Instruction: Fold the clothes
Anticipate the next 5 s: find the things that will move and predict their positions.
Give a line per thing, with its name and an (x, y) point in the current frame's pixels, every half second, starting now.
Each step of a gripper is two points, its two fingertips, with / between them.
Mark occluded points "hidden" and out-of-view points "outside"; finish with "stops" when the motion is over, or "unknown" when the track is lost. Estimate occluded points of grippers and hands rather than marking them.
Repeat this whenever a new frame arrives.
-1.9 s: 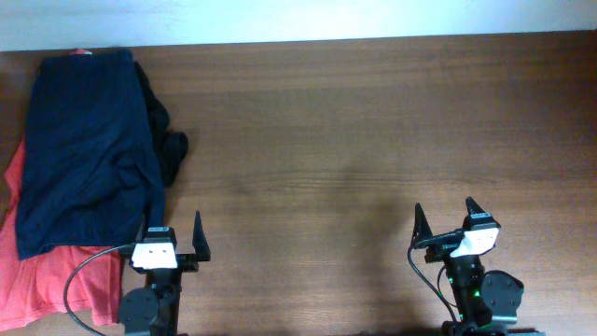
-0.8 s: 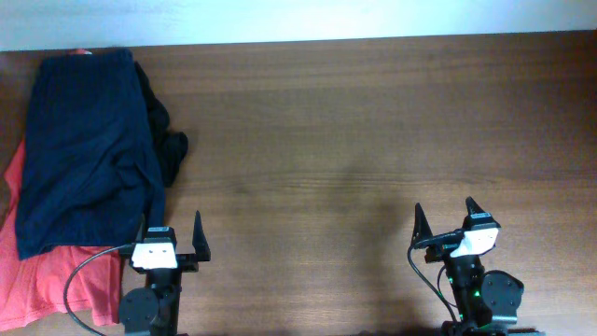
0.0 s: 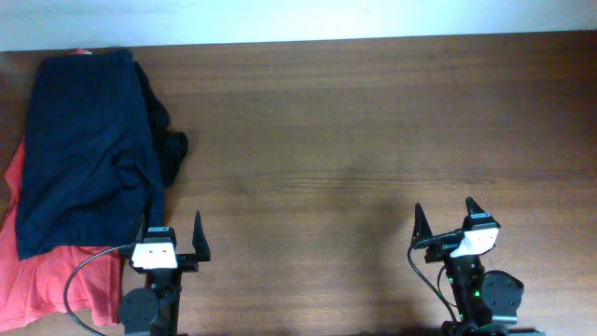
navy blue shorts: (89, 154) (89, 154) (89, 154) (89, 154) (89, 154) (89, 154) (89, 154) (91, 152) (331, 107) (317, 105) (302, 103)
robot's left gripper: (144, 215)/(195, 212) (144, 215)/(195, 212) (143, 214)/(194, 211) (147, 207)/(200, 208) (130, 160)/(186, 159) (140, 99)/(189, 99) (115, 148)/(160, 139) (129, 136)/(129, 136) (322, 63)/(323, 63) (252, 50)/(278, 56) (322, 85)/(347, 124)
robot's right gripper: (420, 206)/(468, 200) (420, 206)/(468, 200) (421, 205)/(469, 200) (413, 206)/(461, 194) (411, 154)/(455, 136) (399, 101)/(433, 104) (370, 124)/(407, 124) (364, 124)/(401, 123) (457, 82)/(500, 94) (458, 81)/(502, 93) (458, 86)/(503, 98)

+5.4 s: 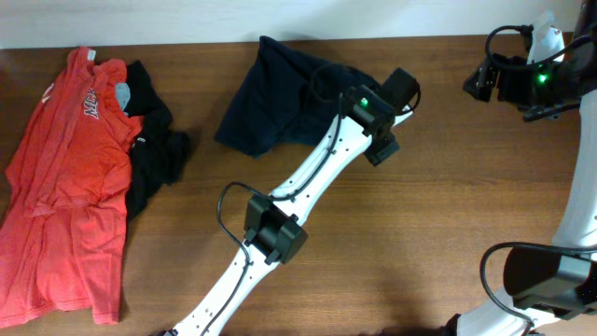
navy blue shorts: (291, 101) (291, 101) (310, 106) (319, 138) (302, 113) (295, 100) (298, 102) (299, 104) (297, 102) (295, 100) (292, 98)
robot's left gripper: (351, 117)/(377, 149) (343, 132)/(349, 138) (339, 83)/(340, 84) (330, 47)/(330, 47) (309, 22)/(310, 23) (307, 26)/(308, 26) (290, 8)/(291, 8) (290, 7)/(291, 8) outside outside outside
robot's right gripper: (465, 86)/(510, 99) (465, 86)/(510, 99) (466, 83)/(511, 96) (465, 95)/(501, 111) (401, 121)/(424, 128) (376, 100)/(400, 113) (358, 98)/(385, 109) (324, 114)/(351, 123) (356, 113)/(377, 127) (371, 109)/(392, 125) (349, 119)/(374, 130)

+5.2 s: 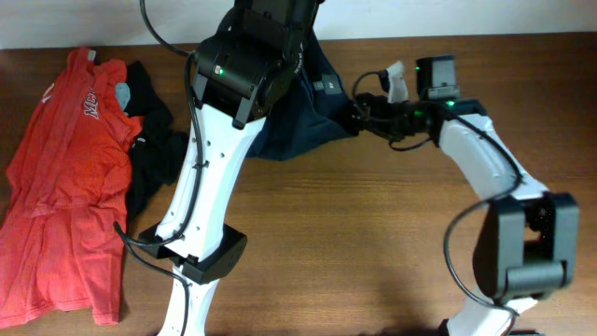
navy blue shorts: (291, 97) (313, 98) (335, 99) (345, 105) (332, 113) (338, 156) (334, 156) (323, 142) (314, 138) stops
robot's left gripper: outside outside outside (214, 21)/(215, 21) (150, 62)/(152, 62) (168, 86)/(169, 86) (208, 71)/(209, 71) (226, 47)/(227, 46) (201, 41)/(243, 30) (199, 63)/(245, 64) (192, 89)/(246, 88)
robot's right gripper: (335, 114)/(361, 124) (339, 135)/(339, 135) (418, 98)/(419, 98) (480, 83)/(480, 83) (516, 110)/(516, 110) (530, 136)/(531, 136) (463, 96)/(464, 96) (418, 74)/(418, 74) (387, 45)/(425, 50) (391, 82)/(431, 90) (397, 100)/(442, 108)

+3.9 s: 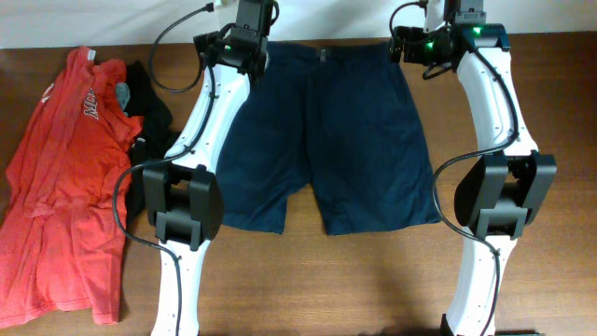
navy blue shorts: (314, 138) (314, 138) (314, 138) (314, 138) (314, 138) (314, 138) (326, 138) (332, 138) stops
robot's left gripper: (202, 45)/(243, 33) (201, 63)/(245, 63) (192, 75)/(246, 75) (172, 89)/(225, 82) (142, 78)/(195, 68) (142, 75)/(195, 66) (142, 78)/(195, 70) (153, 74)/(205, 66) (104, 56)/(158, 45) (61, 68)/(114, 49) (61, 69)/(114, 49)
robot's right gripper: (387, 47)/(425, 52) (388, 79)/(427, 86) (402, 93)/(447, 101) (393, 119)/(428, 125) (400, 169)/(400, 169) (392, 184)/(392, 184) (411, 177)/(412, 178) (460, 151)/(461, 151) (417, 120)/(436, 127) (315, 174)/(341, 175) (296, 220)/(324, 222)

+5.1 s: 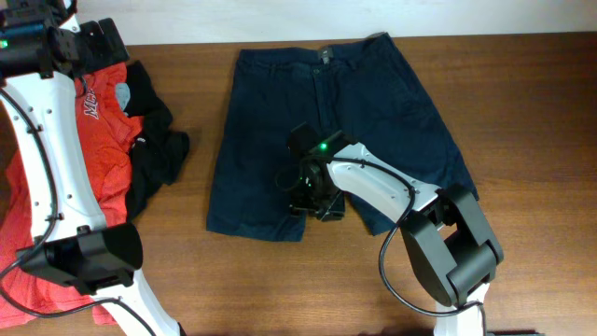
navy blue shorts: (332, 138) (339, 140) (345, 142) (361, 144) (382, 147) (382, 147) (382, 147) (382, 147) (367, 150) (353, 154) (342, 154)
robot's left gripper: (61, 69)/(114, 50) (62, 72)/(115, 53) (63, 74)/(116, 55) (111, 71)/(161, 61) (199, 71)/(240, 78) (229, 90)/(261, 101) (248, 98)/(277, 110) (263, 101)/(281, 110) (255, 104)/(262, 107) (244, 125)/(244, 125) (217, 152)/(217, 152)
robot's right gripper: (295, 217)/(321, 219) (306, 217)/(310, 217) (351, 216)/(351, 216) (417, 199)/(417, 199) (421, 180)/(455, 191) (444, 137)/(482, 148) (447, 138)/(480, 148) (448, 139)/(479, 147) (448, 141)/(478, 149) (448, 141)/(477, 149) (436, 140)/(463, 147)

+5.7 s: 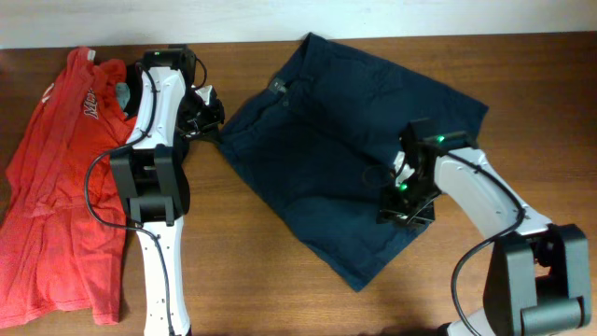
navy blue shorts: (350, 152) (350, 152) (350, 152) (364, 150) (379, 144) (381, 143) (379, 143) (379, 143) (379, 143) (351, 143) (323, 143)
robot's left gripper: (222, 141)/(222, 141) (199, 140)/(235, 129) (165, 89)/(207, 79) (164, 82)/(208, 75) (178, 79)/(222, 79) (215, 81)/(251, 93) (263, 92)/(288, 107) (281, 108)/(305, 121) (283, 125)/(301, 133) (295, 133)/(295, 133) (240, 118)/(240, 118)
robot's right gripper: (379, 222)/(394, 225) (374, 217)/(388, 220) (389, 213)/(402, 218) (413, 207)/(425, 214) (453, 168)/(469, 177) (460, 116)/(500, 133) (463, 103)/(506, 120) stops

